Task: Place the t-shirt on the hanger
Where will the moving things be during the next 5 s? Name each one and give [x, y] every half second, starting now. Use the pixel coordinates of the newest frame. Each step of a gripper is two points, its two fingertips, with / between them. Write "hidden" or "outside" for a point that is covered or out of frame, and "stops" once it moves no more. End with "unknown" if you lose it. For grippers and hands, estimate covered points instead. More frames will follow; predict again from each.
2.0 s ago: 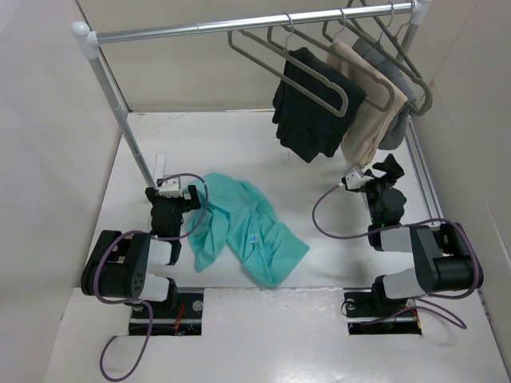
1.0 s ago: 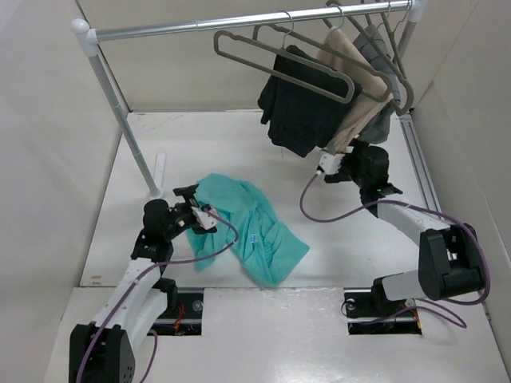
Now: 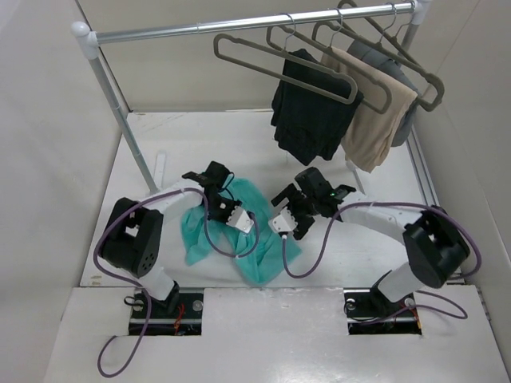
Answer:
teal t-shirt: [240, 229] [243, 225] [246, 223] [248, 223] [248, 222] [248, 217] [237, 197] [241, 195] [241, 195] [240, 194] [237, 190]
robot's left gripper: [232, 219]/[232, 221] [225, 221]/[224, 225] [224, 215]/[223, 240] [218, 202]/[224, 226] [209, 218]/[215, 239] [200, 210]/[201, 211] [199, 131]/[213, 145] [221, 184]/[229, 202] [223, 205]/[230, 217] [221, 207]/[221, 208] [207, 176]/[208, 177]
robot's right gripper: [291, 222]/[277, 200] [270, 224]/[270, 224] [294, 206]/[285, 183] [247, 187]/[234, 162] [245, 216]/[229, 198] [240, 204]/[240, 204] [243, 171]/[243, 171] [248, 163]/[248, 163] [246, 166]/[246, 166] [255, 179]/[251, 155] [252, 168]/[246, 135]

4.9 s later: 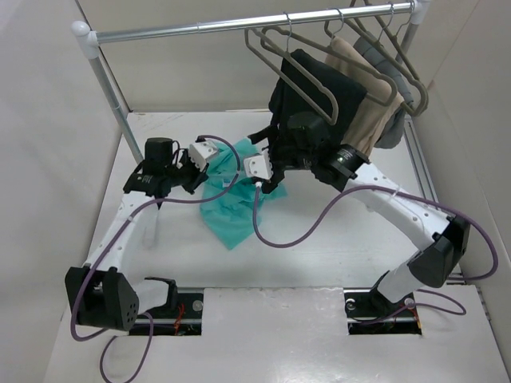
grey hanger: [291, 75] [286, 72] [290, 71] [285, 69] [285, 68] [285, 68] [285, 67] [286, 69] [286, 69] [274, 69] [269, 69]
robot's right gripper: [255, 170]/[248, 138] [229, 151]/[229, 111] [211, 155]/[208, 114] [225, 144]/[229, 112] [230, 153]/[226, 123] [242, 139]/[241, 113] [285, 91]/[290, 75] [303, 62]/[309, 48] [300, 67]/[306, 54] [299, 75]/[302, 68] [299, 71]/[300, 68]

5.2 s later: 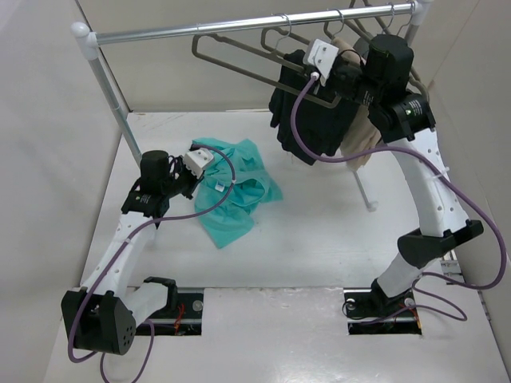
teal t-shirt: [234, 189] [234, 189] [234, 189] [234, 189] [234, 189] [233, 190] [232, 190] [232, 190] [232, 189] [229, 188] [222, 183]
grey hanger: [267, 69] [261, 68] [256, 81] [268, 123] [288, 171] [281, 185] [272, 187] [268, 182] [263, 186] [255, 192] [247, 190]
robot's left gripper: [203, 175]/[204, 177] [203, 175]/[204, 176] [203, 176]/[204, 177] [204, 180]/[205, 181] [205, 185]/[206, 186] [205, 182]/[206, 184] [208, 181]/[209, 182] [209, 181]/[210, 182] [210, 180]/[211, 182] [213, 179]/[214, 180] [224, 179]/[225, 180]
robot's right gripper: [297, 71]/[299, 68] [297, 67]/[299, 63] [289, 83]/[290, 79] [291, 126]/[292, 122] [317, 169]/[317, 166] [309, 180]/[309, 177] [298, 176]/[298, 173] [298, 179]/[298, 176] [287, 176]/[287, 173] [282, 187]/[282, 184] [268, 183]/[268, 180]

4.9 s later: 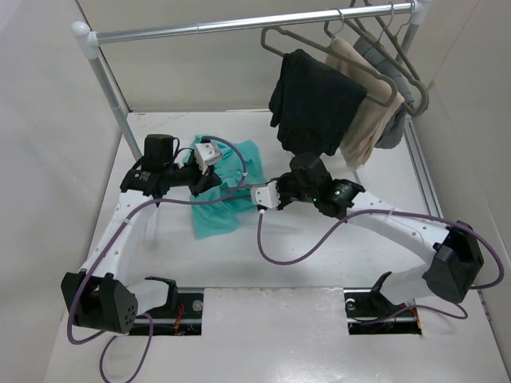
teal t-shirt: [224, 184] [216, 180] [214, 180] [214, 179] [214, 179] [214, 180] [213, 181] [213, 186] stops
grey hanger: [248, 192] [246, 187] [247, 189] [247, 189] [246, 188] [245, 186] [242, 179] [236, 164] [234, 154] [232, 146] [231, 147]
robot's left gripper: [222, 180]/[223, 181] [221, 169]/[226, 178] [198, 165]/[205, 191] [199, 182]/[203, 200] [216, 179]/[218, 190] [221, 190]/[221, 196] [216, 187]/[217, 189] [213, 188]/[214, 190] [217, 177]/[219, 178] [216, 171]/[218, 173] [216, 171]/[217, 172]
robot's right gripper: [270, 184]/[270, 181] [259, 177]/[259, 175] [263, 182]/[263, 179] [262, 183]/[262, 180] [261, 181]/[261, 179] [261, 180]/[260, 178] [272, 172]/[274, 150] [282, 161]/[295, 137] [250, 185]/[256, 163] [235, 191]/[237, 171] [231, 188]/[235, 167]

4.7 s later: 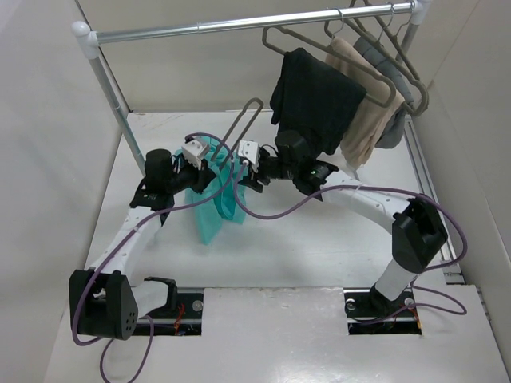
teal t-shirt: [216, 187] [216, 187] [221, 188] [230, 189] [232, 189] stops
grey hanger: [231, 146] [231, 147] [235, 166] [240, 189] [241, 191] [243, 186] [244, 184] [244, 186] stops
robot's left gripper: [215, 171]/[217, 172] [216, 172]/[217, 174] [215, 190]/[216, 191] [208, 201]/[208, 203] [203, 200]/[203, 202] [209, 195]/[209, 198] [206, 194]/[207, 196] [213, 191]/[214, 194] [218, 197]/[218, 199] stops
robot's right gripper: [237, 184]/[241, 163] [233, 196]/[237, 182] [272, 185]/[272, 185] [286, 183]/[286, 183] [289, 177]/[289, 177] [299, 180]/[299, 180] [295, 176]/[295, 176] [271, 178]/[271, 173] [263, 176]/[261, 169] [259, 188]/[257, 183] [258, 188]/[255, 177]

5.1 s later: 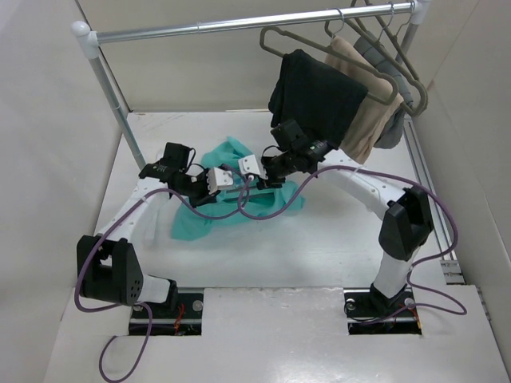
teal t-shirt: [234, 191] [234, 191] [255, 186] [259, 180] [248, 157] [221, 129] [208, 120] [204, 122] [222, 124] [239, 129] [264, 166]
grey hanger: [244, 189] [243, 187] [255, 184] [255, 173] [246, 133] [232, 103] [224, 94] [223, 97] [242, 93] [255, 105] [265, 153]
robot's left gripper: [218, 198]/[218, 201] [218, 197]/[219, 199] [204, 179]/[208, 189] [200, 161]/[205, 176] [175, 113]/[202, 140] [184, 150]/[209, 172] [196, 163]/[218, 183] [225, 164]/[226, 165] [229, 203]/[229, 205] [193, 166]/[211, 182] [192, 153]/[212, 168]
robot's right gripper: [258, 188]/[254, 176] [253, 188]/[253, 187] [279, 187]/[279, 186] [274, 174]/[274, 173] [258, 142]/[258, 141] [234, 113]/[235, 113] [228, 116]/[229, 116] [227, 118]/[228, 118] [247, 111]/[248, 110] [260, 115]/[260, 114] [285, 164]/[285, 163]

